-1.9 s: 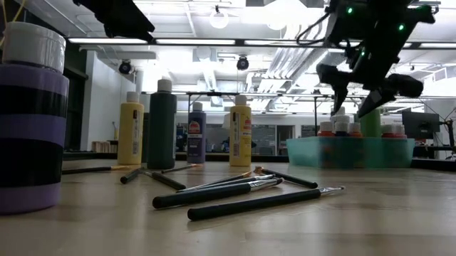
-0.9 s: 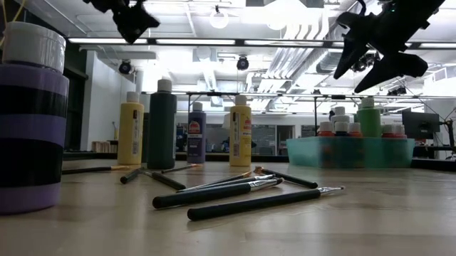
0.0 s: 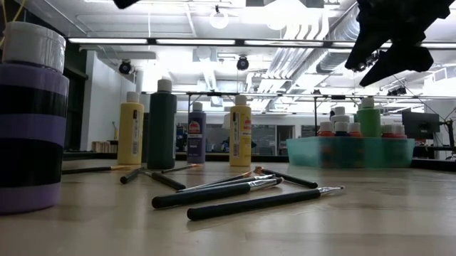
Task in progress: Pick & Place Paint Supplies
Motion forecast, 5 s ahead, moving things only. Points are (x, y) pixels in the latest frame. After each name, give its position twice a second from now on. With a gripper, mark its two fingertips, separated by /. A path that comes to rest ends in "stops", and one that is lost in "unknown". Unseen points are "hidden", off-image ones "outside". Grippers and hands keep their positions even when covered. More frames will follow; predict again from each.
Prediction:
purple paint bottle with black stripes: (30, 119) (30, 119) (30, 119) (30, 119) (30, 119) (30, 117) (58, 90) (214, 21) (253, 11) (259, 8) (263, 3)
robot's left gripper: outside (104, 29)/outside (81, 39)/outside (80, 66)/(19, 3) (73, 75)/outside (71, 67)/(23, 22) (97, 27)/outside outside outside outside outside
robot's right gripper: (346, 70)/(361, 85) (352, 66)/(363, 82) (353, 65)/(363, 81) (354, 65)/(363, 81) (354, 66)/(363, 81) (355, 68)/(364, 82) (353, 61)/(360, 78) outside/(320, 16) (272, 4)/(267, 34) (253, 9)/(251, 33) (250, 9)/(250, 21)

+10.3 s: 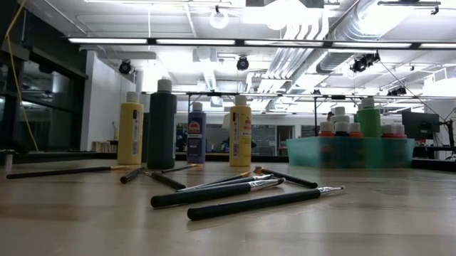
purple paint bottle with black stripes: hidden hidden hidden hidden hidden hidden hidden (326, 75) (325, 78) (328, 91) (333, 112)
robot's left gripper: outside outside outside outside outside outside (216, 11)/(216, 5) (213, 21)/(212, 15) (220, 39)/(222, 34) (235, 62)/(236, 58) (228, 67)/(229, 62)
robot's right gripper: outside outside outside outside outside (298, 6)/(301, 11) (320, 49)/(327, 50) (322, 62)/(329, 63) (322, 66)/(329, 67) (325, 73)/(332, 74) (330, 105)/(339, 105)

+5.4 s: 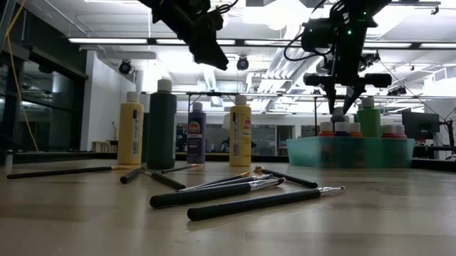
purple paint bottle with black stripes: (338, 128) (344, 129) (347, 134) hidden hidden hidden hidden hidden hidden hidden hidden
bright yellow paint bottle: (240, 132) (240, 132) (240, 132) (240, 132) (240, 132) (240, 132) (240, 132) (242, 128) (248, 119) (290, 98) (319, 113)
robot's left gripper: (225, 69)/(226, 63) (225, 69)/(226, 63) (225, 69)/(225, 64) (224, 69)/(225, 64) (221, 69)/(222, 64) (215, 66)/(216, 61) (211, 69)/(212, 64) stops
robot's right gripper: (333, 114)/(343, 114) (341, 114)/(352, 113) (347, 123)/(360, 123) (340, 121)/(358, 121) (285, 78)/(297, 86) (247, 78)/(254, 85) (232, 100)/(240, 107) (233, 102)/(239, 106) (239, 97)/(244, 100) (286, 71)/(292, 73) (311, 88)/(318, 89)

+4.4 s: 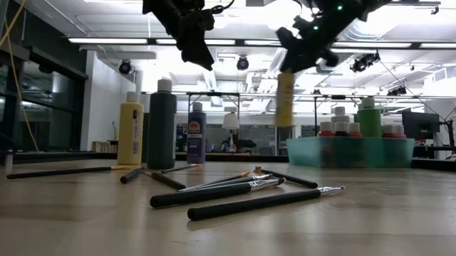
bright yellow paint bottle: (285, 96) (318, 111) (325, 126) (327, 132) (331, 133) (334, 133) stops
robot's left gripper: (211, 70)/(212, 64) (211, 69)/(212, 64) (212, 69)/(213, 63) (212, 69)/(213, 63) (212, 69)/(213, 63) (207, 68)/(209, 63) (180, 48)/(181, 41) (140, 61)/(144, 54) (128, 78)/(140, 71) (130, 84)/(143, 77) (123, 100)/(135, 97)
robot's right gripper: (280, 71)/(286, 73) (310, 86)/(317, 86) (318, 103)/(325, 103) (317, 109)/(328, 108) (316, 102)/(328, 101) (283, 62)/(292, 68) (253, 54)/(260, 60) (257, 46)/(263, 52) (258, 51)/(264, 57) stops

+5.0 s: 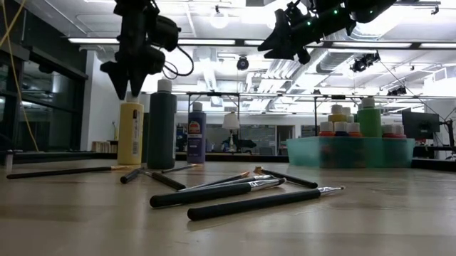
pale yellow paint bottle: (130, 130) (130, 130) (155, 109) (180, 89) (215, 75) (238, 71) (239, 71) (248, 71) (281, 76) (312, 89) (321, 105)
robot's left gripper: (122, 99)/(135, 96) (127, 102)/(136, 99) (131, 100)/(136, 98) (163, 67)/(167, 63) (202, 54)/(206, 49) (222, 50)/(226, 44) (224, 48)/(228, 42) (223, 49)/(229, 40) (212, 42)/(219, 36) (212, 43)/(217, 38) (214, 45)/(218, 40)
robot's right gripper: (257, 50)/(263, 57) (258, 53)/(263, 59) (258, 54)/(263, 60) (256, 53)/(260, 60) (248, 36)/(252, 45) (229, 47)/(239, 51) (220, 51)/(228, 54) (226, 58)/(234, 62) (269, 56)/(280, 57) (299, 71)/(312, 73) (310, 93)/(324, 95)

